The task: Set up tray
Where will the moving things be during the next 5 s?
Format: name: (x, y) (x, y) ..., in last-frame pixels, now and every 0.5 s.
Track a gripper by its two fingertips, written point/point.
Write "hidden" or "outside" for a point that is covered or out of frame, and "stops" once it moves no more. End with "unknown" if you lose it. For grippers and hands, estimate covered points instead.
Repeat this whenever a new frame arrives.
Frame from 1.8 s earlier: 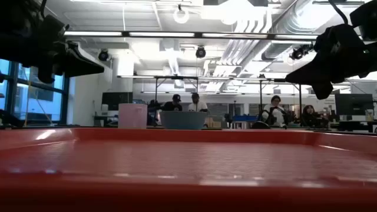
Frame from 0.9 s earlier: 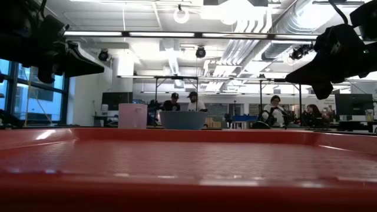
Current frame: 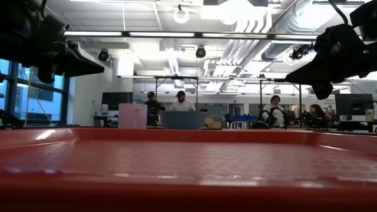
robot's left gripper: (104, 70)/(104, 71) (104, 70)/(104, 70) (105, 69)/(104, 69) (105, 67)/(105, 66) (105, 66)/(105, 65) (105, 24)/(105, 22) (96, 4)/(95, 3) outside (104, 22)/(103, 23) (107, 32)/(107, 32) (122, 63)/(120, 63)
robot's right gripper: (286, 79)/(286, 79) (286, 79)/(286, 79) (286, 79)/(286, 79) (286, 78)/(286, 78) (286, 78)/(286, 78) (283, 44)/(282, 44) (286, 15)/(286, 15) outside (278, 16)/(278, 16) (304, 30)/(304, 30) (296, 41)/(296, 41)

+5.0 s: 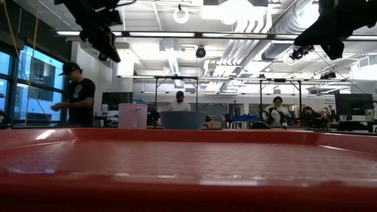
pink mug: (133, 117) (133, 117) (133, 117) (133, 117) (133, 117) (133, 117) (134, 117) (129, 112) (148, 58) (193, 31) (237, 5)
robot's left gripper: (122, 63)/(120, 63) (122, 84)/(111, 84) (130, 94)/(117, 95) (135, 102)/(123, 106) (136, 106)/(124, 110) (136, 116)/(124, 118) (131, 117)/(128, 118) (122, 108)/(121, 108) (146, 49)/(145, 49) outside outside
robot's right gripper: (296, 41)/(296, 41) (296, 36)/(297, 45) (297, 37)/(298, 49) stops

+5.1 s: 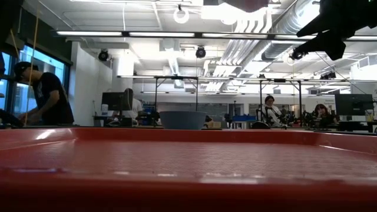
pink mug: (246, 0) (259, 29) (275, 40) (268, 44) (259, 50) (252, 59) (254, 57) (256, 56) (258, 56) (261, 56) (264, 55)
robot's left gripper: outside (254, 28)/(254, 27) (274, 39)/(273, 39) (263, 36)/(263, 35) (252, 51)/(251, 51) (246, 58)/(245, 58) (249, 57)/(248, 57) (250, 56)/(249, 56) (253, 54)/(251, 54) (252, 37)/(246, 39) (210, 13)/(204, 18)
robot's right gripper: (297, 37)/(298, 49) (298, 37)/(298, 49) (298, 39)/(298, 51) (296, 44)/(297, 55) (293, 22)/(291, 38) (285, 20)/(280, 38) (274, 19)/(267, 39) (267, 22)/(263, 36) (267, 26)/(267, 26) (267, 27)/(267, 27) (271, 25)/(271, 25)

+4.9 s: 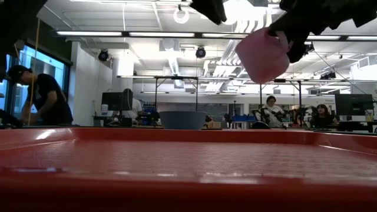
pink mug: (263, 55) (264, 53) (265, 52) (270, 76) (273, 105) (275, 112) (277, 113) (282, 112) (281, 114) (284, 114) (289, 113)
robot's left gripper: (221, 19)/(214, 23) outside outside outside outside/(176, 4) outside/(179, 2) outside stops
robot's right gripper: (270, 26)/(270, 26) outside (260, 15)/(260, 15) (253, 36)/(253, 36) (254, 73)/(254, 73) (259, 86)/(259, 86) (265, 103)/(265, 103) (273, 105)/(274, 111) (274, 94)/(278, 119) (282, 79)/(285, 108) (315, 85)/(316, 119)

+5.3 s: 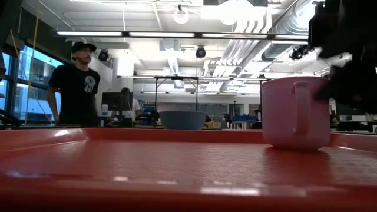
pink mug: (296, 113) (296, 113) (296, 113) (296, 113) (296, 113) (296, 113) (296, 113) (296, 113) (279, 111) (246, 107) (246, 107)
robot's left gripper: outside outside outside outside/(179, 0) (175, 3)/(170, 6) outside outside outside outside outside outside
robot's right gripper: (321, 41)/(318, 78) outside (261, 34)/(266, 46) (265, 29)/(267, 34) (294, 59)/(292, 59) (301, 85)/(299, 87) (308, 82)/(305, 86) (297, 105)/(292, 102) (286, 128)/(282, 121) (283, 124)/(281, 118) (270, 127)/(270, 121)

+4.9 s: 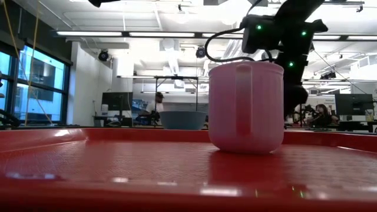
orange plate: hidden hidden hidden hidden (278, 112) hidden hidden hidden hidden (272, 127) hidden
robot's right gripper: (272, 124)/(272, 118) (265, 140)/(265, 134) (265, 143)/(266, 137) (265, 138)/(265, 137) (265, 108)/(265, 108) (239, 48)/(239, 48) (253, 62)/(253, 62) (254, 89)/(255, 91) (244, 98)/(250, 106) (245, 130)/(251, 134) (244, 129)/(251, 132)

